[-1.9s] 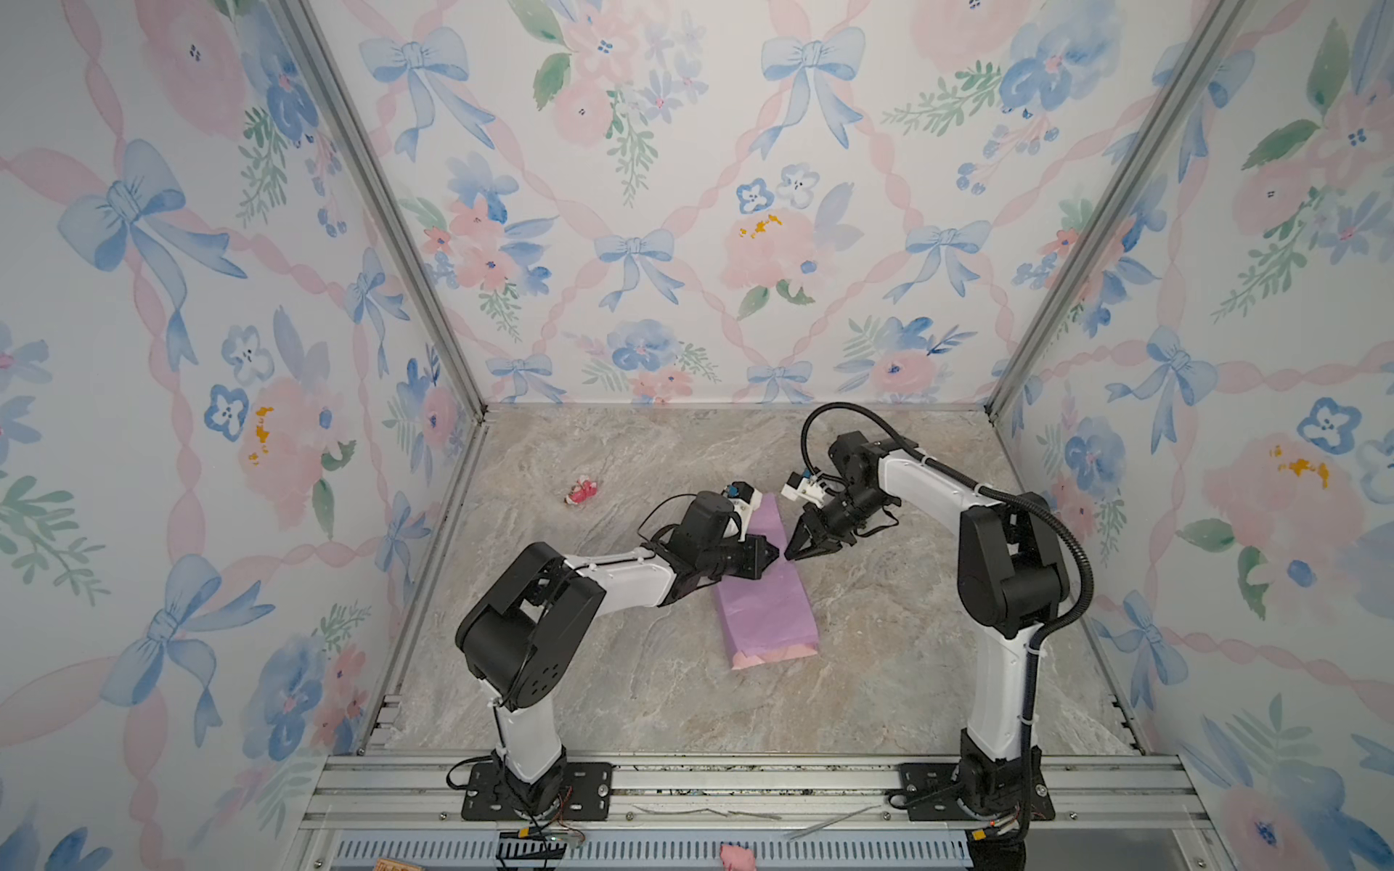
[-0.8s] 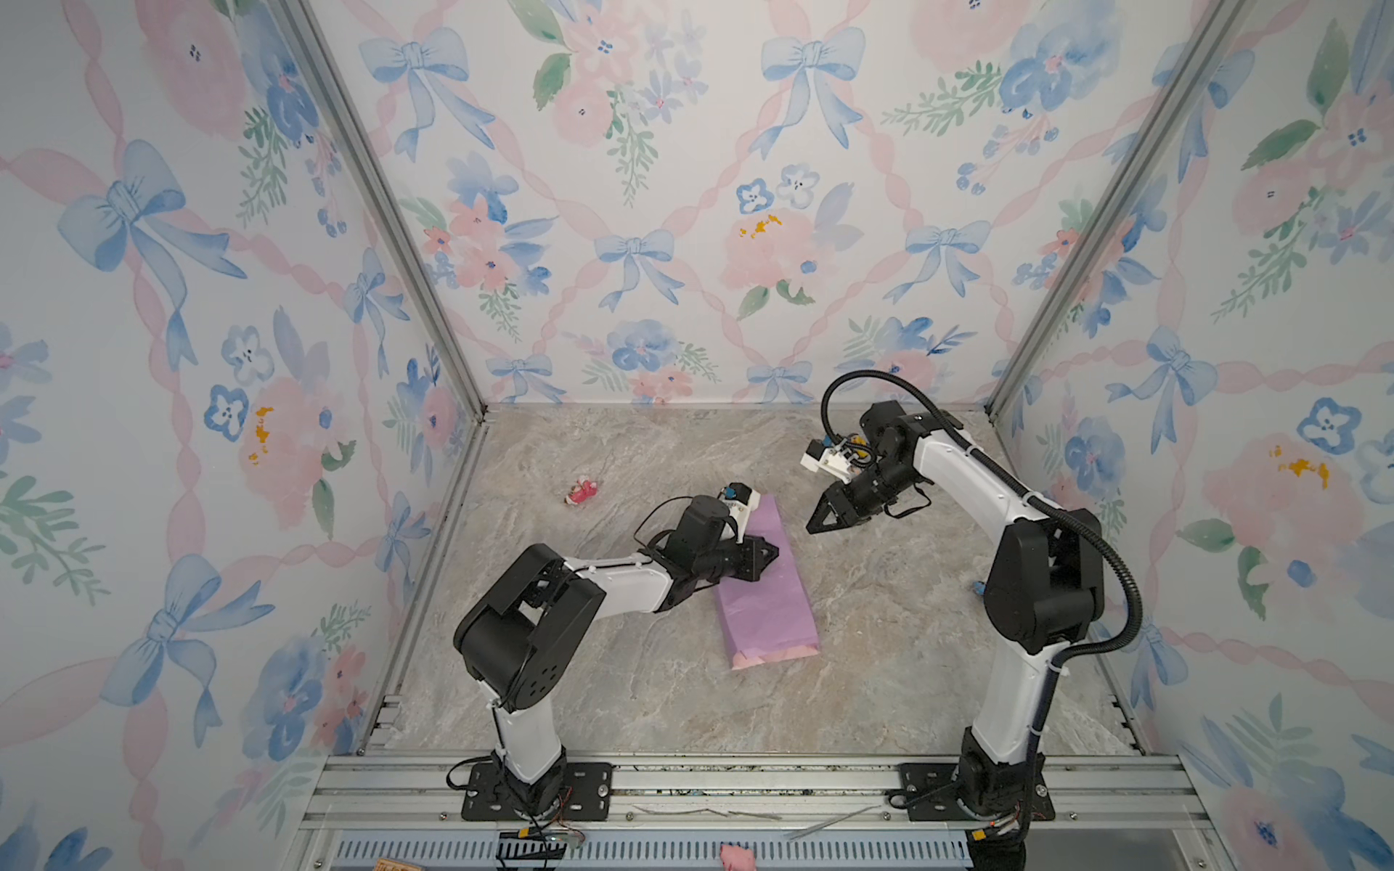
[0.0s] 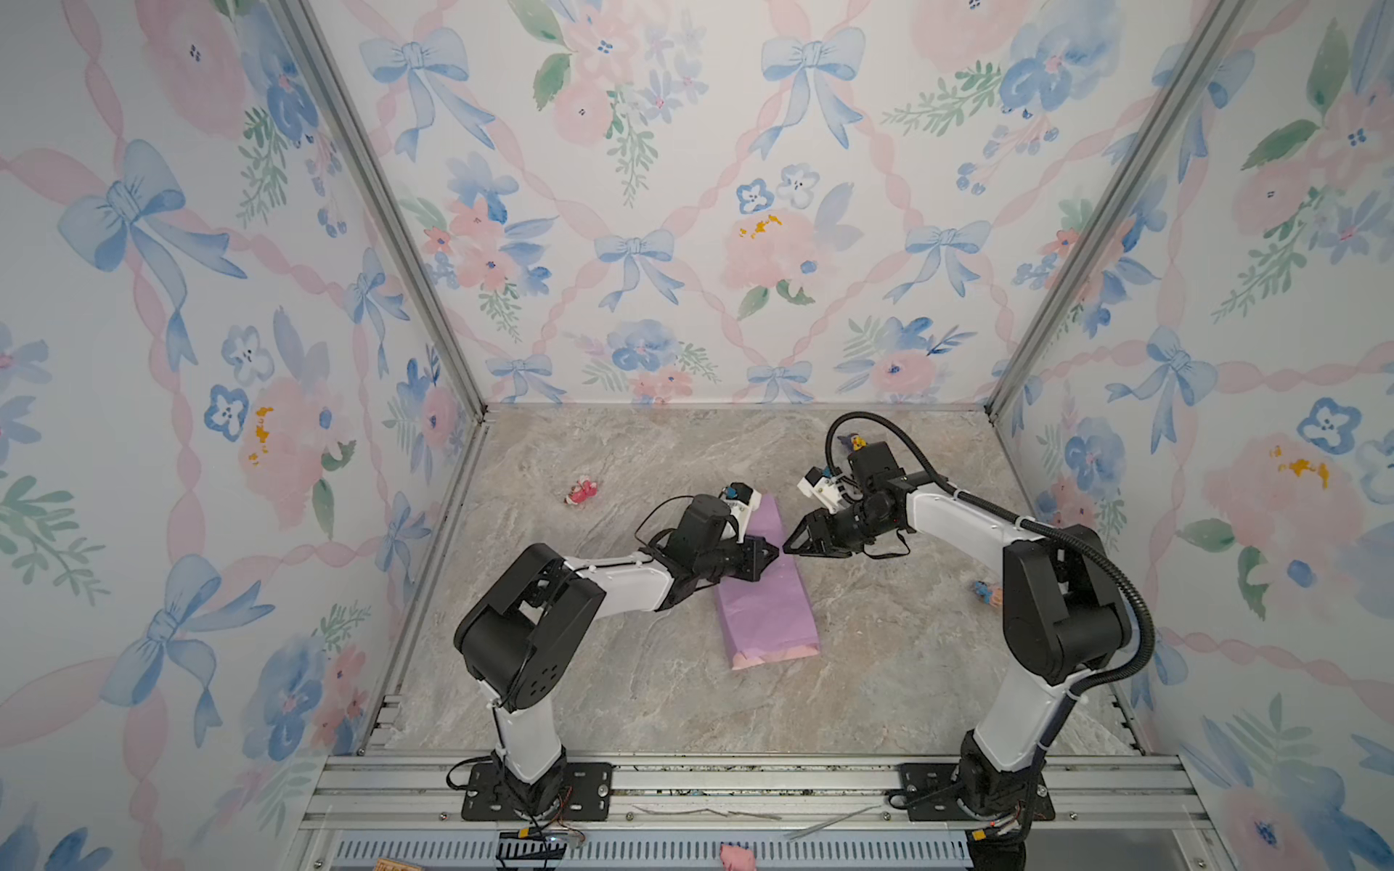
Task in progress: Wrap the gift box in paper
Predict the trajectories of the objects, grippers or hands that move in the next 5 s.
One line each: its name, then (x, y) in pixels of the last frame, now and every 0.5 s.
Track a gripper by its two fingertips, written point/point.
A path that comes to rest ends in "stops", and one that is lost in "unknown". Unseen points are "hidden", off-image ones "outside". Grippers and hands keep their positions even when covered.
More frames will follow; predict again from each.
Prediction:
robot's right gripper: (785, 549)/(799, 551) (782, 566)/(794, 568) (770, 569)/(779, 572) (809, 533)/(820, 537) (788, 541)/(799, 547) (779, 537)/(795, 537) (774, 527)/(787, 526) stops

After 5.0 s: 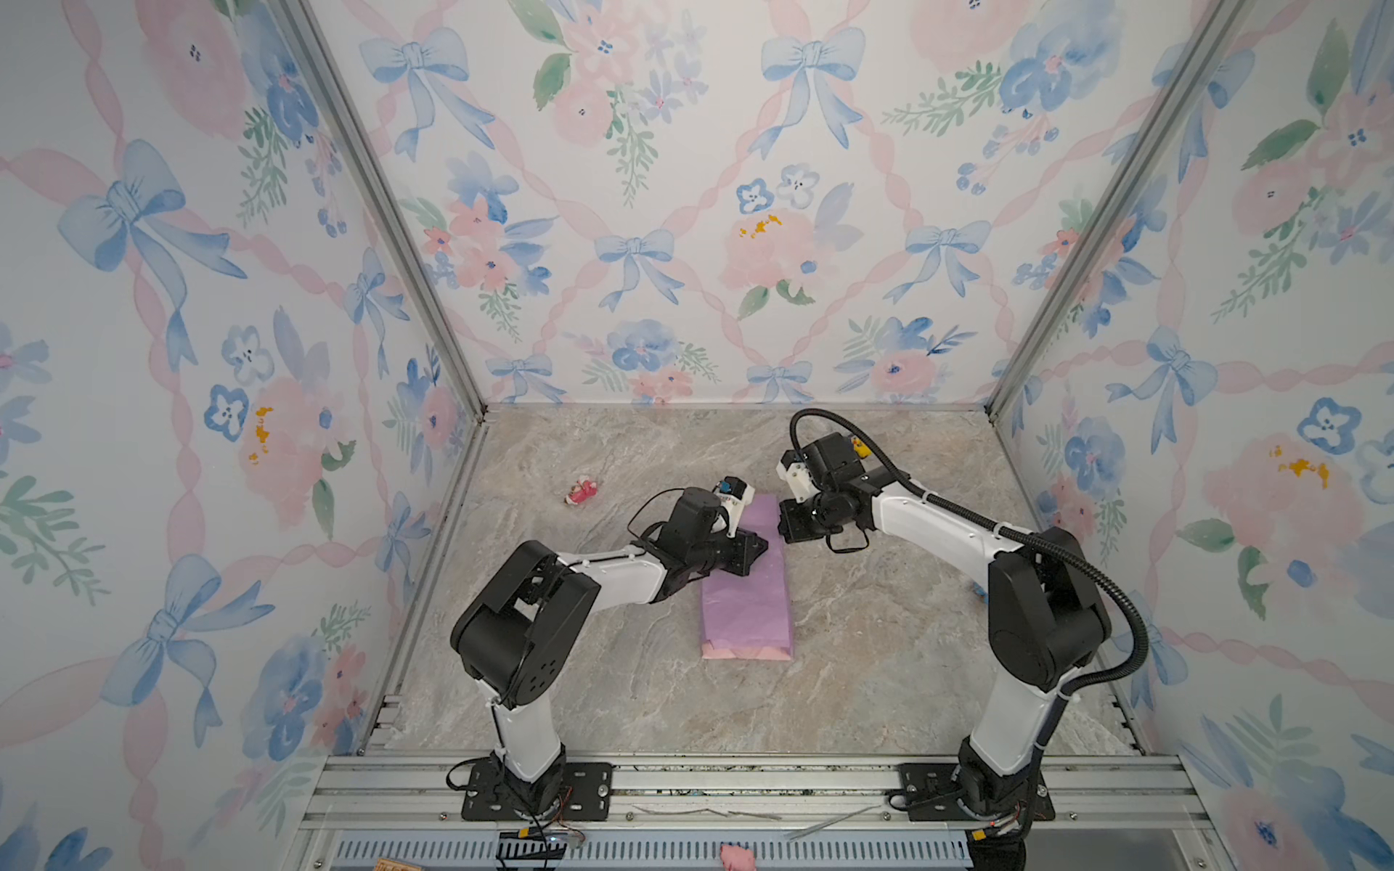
robot's right gripper: (779, 530)/(781, 529) (788, 526)/(788, 526) (811, 520)/(812, 520) (804, 525)/(805, 525) (790, 523)/(790, 523) (780, 531)/(781, 531) (769, 535)/(773, 534) (756, 529)/(769, 527) (785, 516)/(801, 517) (773, 552)/(789, 557) (770, 548)/(780, 552)

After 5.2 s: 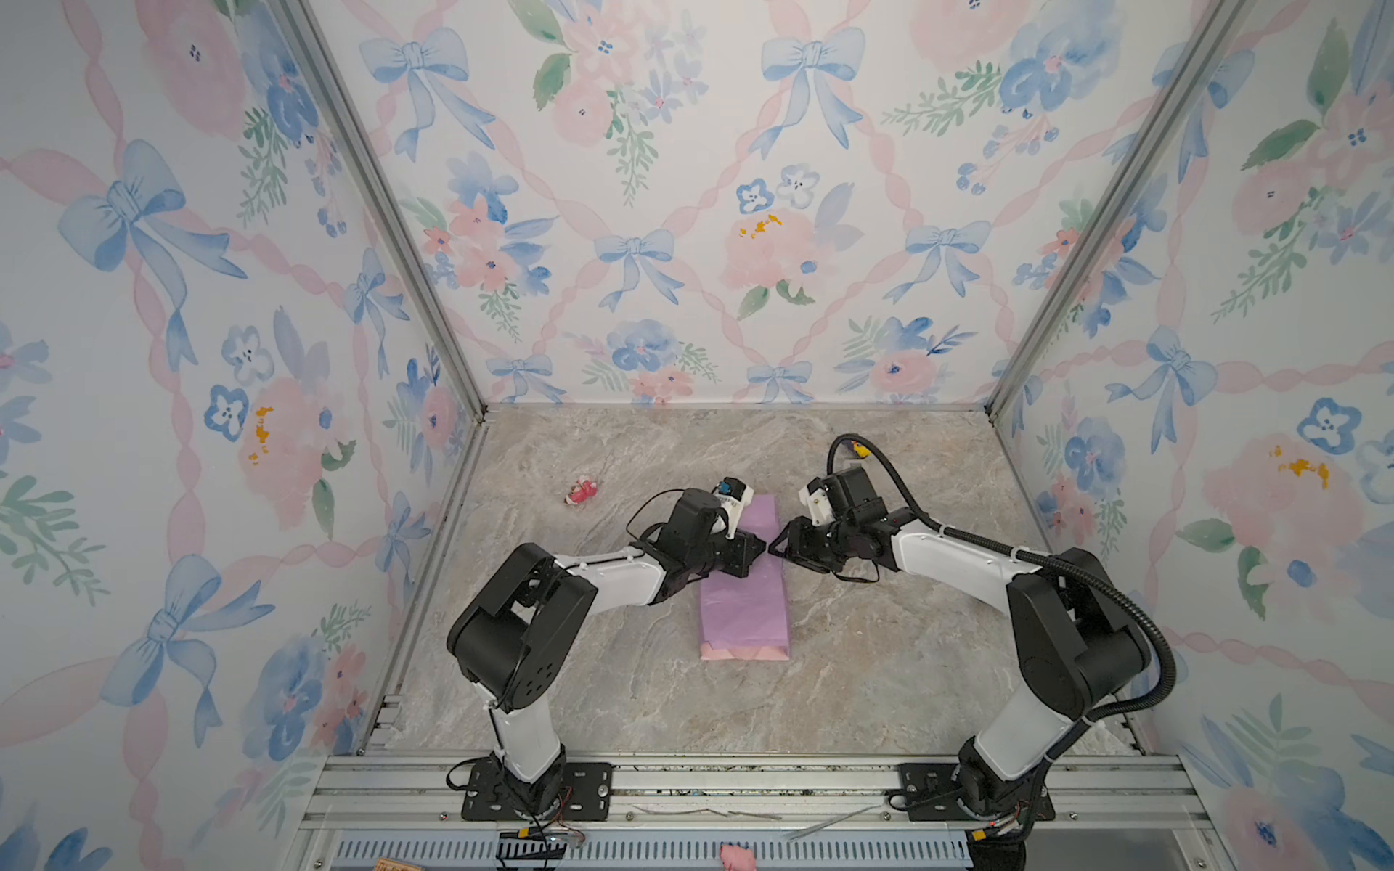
robot's left gripper: (762, 547)/(763, 547) (762, 547)/(763, 547) (762, 547)/(763, 547) (762, 547)/(763, 548) (762, 547)/(763, 548) (762, 547)/(763, 548) (762, 547)/(763, 548) (762, 547)/(763, 548) (762, 547)/(763, 548) (761, 547)/(763, 548) (704, 523)/(726, 521)

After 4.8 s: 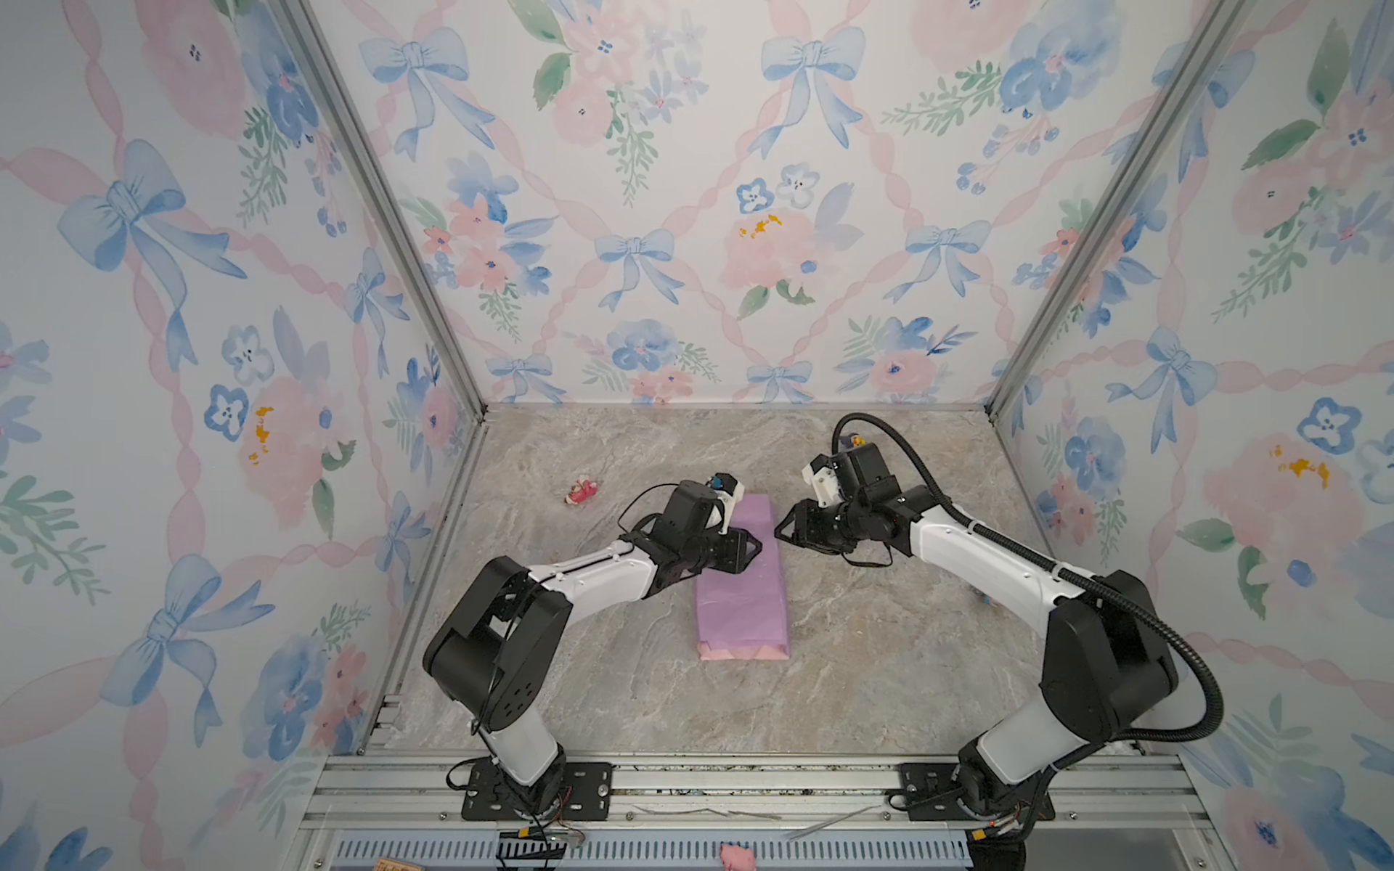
robot's left gripper: (746, 544)/(760, 547) (681, 558)/(702, 553) (708, 572)/(721, 569) (719, 530)/(742, 538) (744, 542)/(763, 577) (749, 551)/(762, 585) (748, 555)/(759, 587) (746, 553)/(759, 587) (751, 557)/(764, 592) (749, 530)/(765, 563) (743, 541)/(758, 572)
robot's right gripper: (776, 532)/(793, 537) (766, 549)/(785, 553) (770, 546)/(780, 548) (799, 531)/(818, 534) (807, 587)/(827, 586) (795, 590)/(816, 587) (795, 584)/(818, 578) (781, 582)/(807, 578) (795, 583)/(820, 581) (793, 554)/(821, 553) (789, 574)/(812, 574)

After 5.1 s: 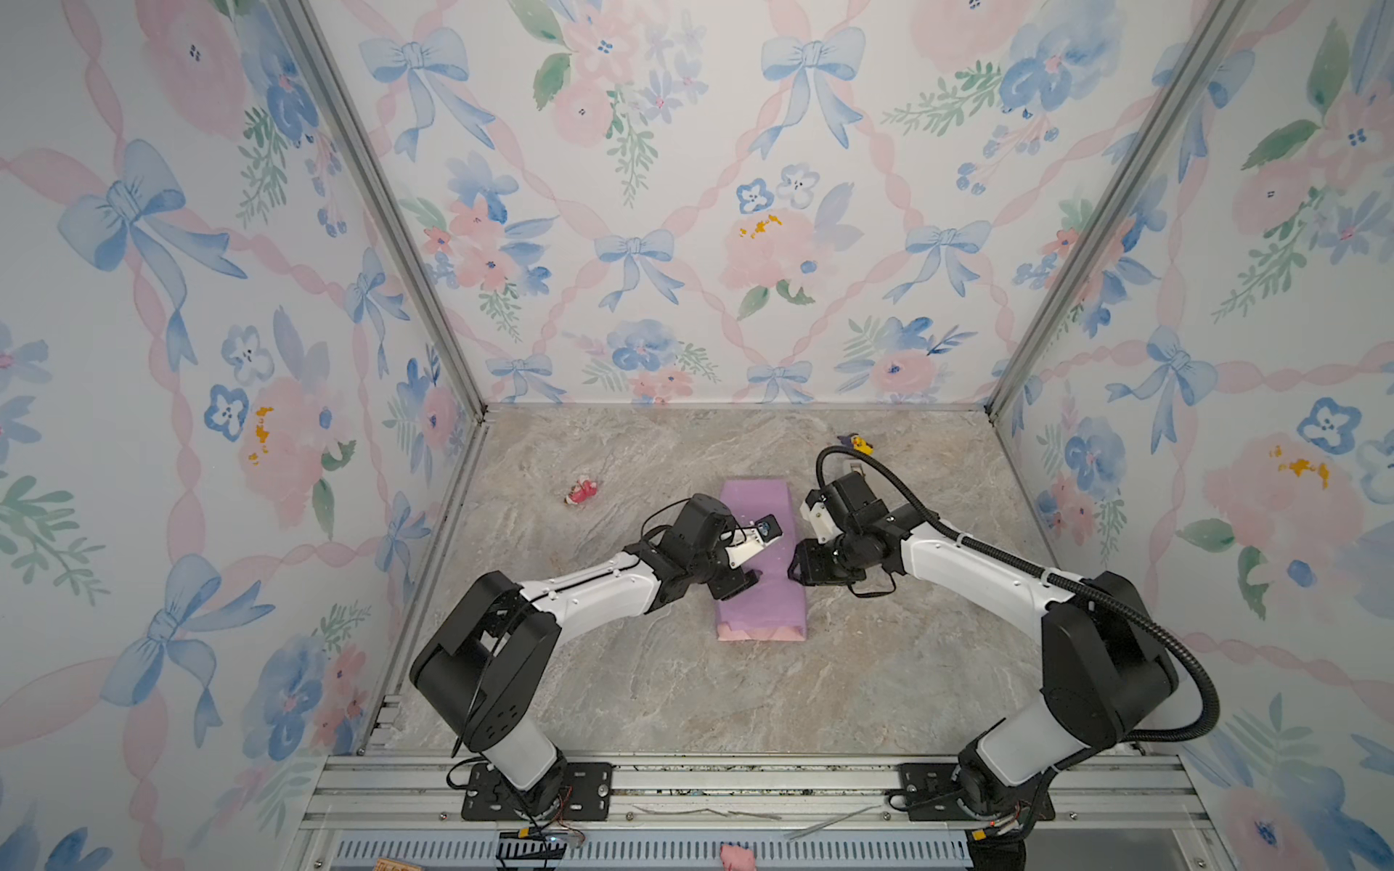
robot's right gripper: (790, 574)/(811, 573) (790, 574)/(814, 574) (795, 588)/(822, 587) (792, 586)/(818, 585) (792, 589)/(813, 588) (792, 590)/(811, 588) (795, 588)/(805, 587) (798, 588)/(807, 587) (794, 575)/(814, 572) (794, 582)/(816, 578) (783, 531)/(805, 532)

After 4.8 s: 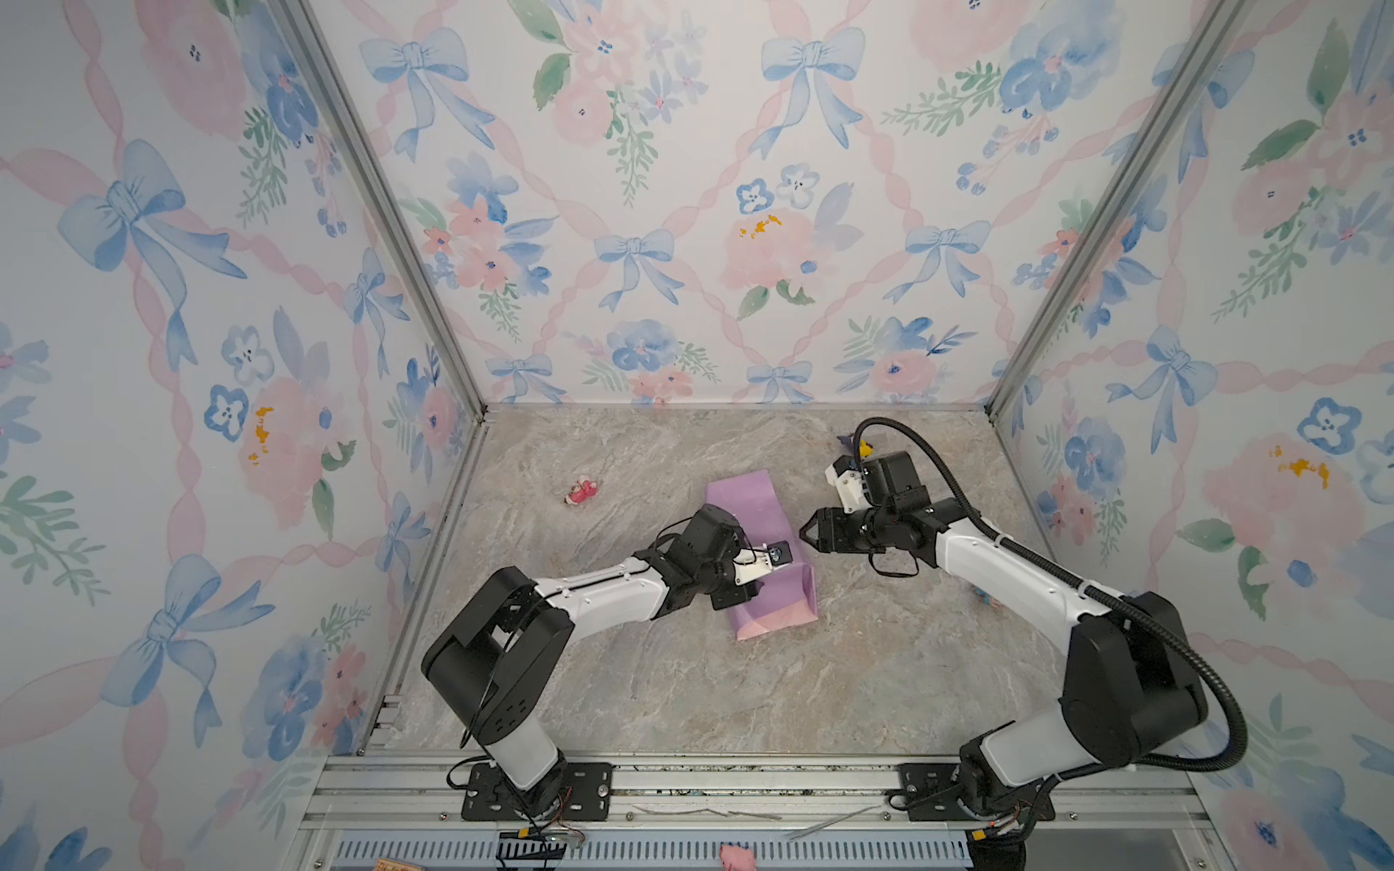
robot's left gripper: (755, 560)/(761, 584) (753, 543)/(765, 571) (707, 571)/(730, 593) (713, 586)/(737, 603) (708, 597)/(730, 611) (712, 586)/(735, 601) (751, 549)/(769, 570) (766, 554)/(777, 584) stops
robot's right gripper: (800, 534)/(823, 535) (783, 540)/(795, 541) (786, 554)/(810, 558) (793, 577)/(819, 575) (797, 588)/(820, 584) (798, 590)/(812, 587) (798, 593)/(812, 590) (818, 595)/(836, 595) (811, 586)/(827, 589) (793, 592)/(805, 594) (781, 592)/(792, 594)

